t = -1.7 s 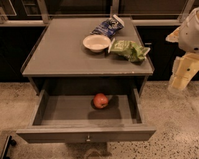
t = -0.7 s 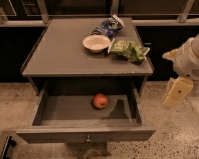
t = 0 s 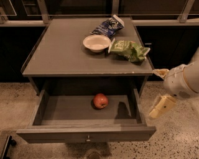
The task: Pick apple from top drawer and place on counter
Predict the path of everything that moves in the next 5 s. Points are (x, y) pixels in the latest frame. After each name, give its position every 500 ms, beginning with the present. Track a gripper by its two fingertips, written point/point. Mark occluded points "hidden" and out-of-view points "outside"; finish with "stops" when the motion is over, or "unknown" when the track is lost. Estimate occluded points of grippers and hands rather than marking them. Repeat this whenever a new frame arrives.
robot gripper: (153, 71)/(150, 118) (149, 77)/(145, 121) (142, 87)/(138, 126) (137, 95)/(133, 131) (136, 93)/(130, 128) (134, 88)/(125, 122) (132, 86)/(121, 120) (129, 87)/(117, 120) (122, 88)/(111, 120) (119, 89)/(108, 121) (116, 88)/(104, 119)

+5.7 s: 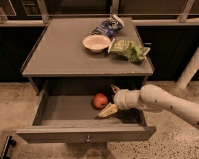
red apple: (101, 101) (101, 101) (101, 101) (101, 101) (99, 101) (98, 102) (98, 102) (98, 102) (100, 100) (101, 94) (100, 88)
robot gripper: (111, 85)/(99, 116) (108, 85)/(96, 116) (104, 86)/(93, 116) (102, 87)/(91, 116) (99, 90)/(90, 113) (97, 93)/(90, 108) (96, 93)/(90, 108) (96, 94)/(91, 108) (98, 91)/(93, 106) (99, 86)/(94, 102) (97, 80)/(93, 97)

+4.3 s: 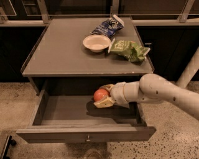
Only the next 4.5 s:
red apple: (102, 97) (101, 90) (100, 83) (97, 78) (93, 72) (86, 67) (82, 62) (80, 58) stops
robot gripper: (99, 88)/(94, 104) (98, 82)/(93, 98) (96, 75)/(93, 93) (93, 70)/(90, 89) (89, 63)/(87, 83) (82, 58)/(81, 77) (78, 54)/(77, 72) (76, 51)/(75, 68) stops

